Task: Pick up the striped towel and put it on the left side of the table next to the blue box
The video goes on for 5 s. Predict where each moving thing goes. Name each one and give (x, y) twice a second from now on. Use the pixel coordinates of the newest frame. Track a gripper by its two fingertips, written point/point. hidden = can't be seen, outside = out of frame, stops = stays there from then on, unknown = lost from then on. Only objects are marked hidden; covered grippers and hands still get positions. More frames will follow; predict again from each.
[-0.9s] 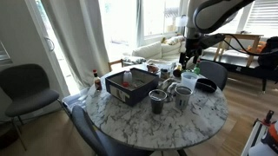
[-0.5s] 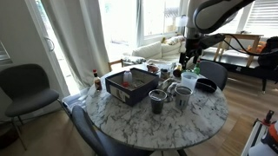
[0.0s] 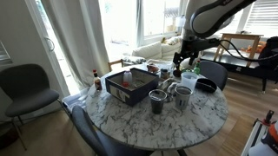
striped towel: (170, 88) (170, 88) (170, 88) (170, 88) (170, 88) (170, 88) (170, 88) (170, 88) (169, 83) (169, 78) (168, 71)
gripper: (190, 65)/(178, 69) (179, 69)/(166, 69) (180, 67)/(167, 65) (180, 72)/(168, 70) (175, 80)/(164, 78) (175, 78)/(164, 76) (171, 78)/(165, 77) (170, 80)/(166, 79) (170, 77)/(170, 77) (169, 62)/(169, 62) (170, 53)/(169, 53)

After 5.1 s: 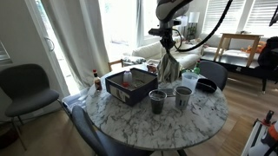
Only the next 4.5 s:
striped towel: (168, 69) (155, 54) (143, 47) (134, 53) (126, 63) (115, 78) (105, 85) (103, 93) (108, 102) (112, 108)
gripper: (168, 53)/(168, 53) (159, 29)/(158, 29) (142, 24)/(142, 24) (140, 26)/(139, 26) (125, 32)/(125, 32) (113, 44)/(113, 44) (102, 51)/(102, 50) (99, 63)/(99, 63) (104, 68)/(104, 67) (109, 66)/(101, 61)

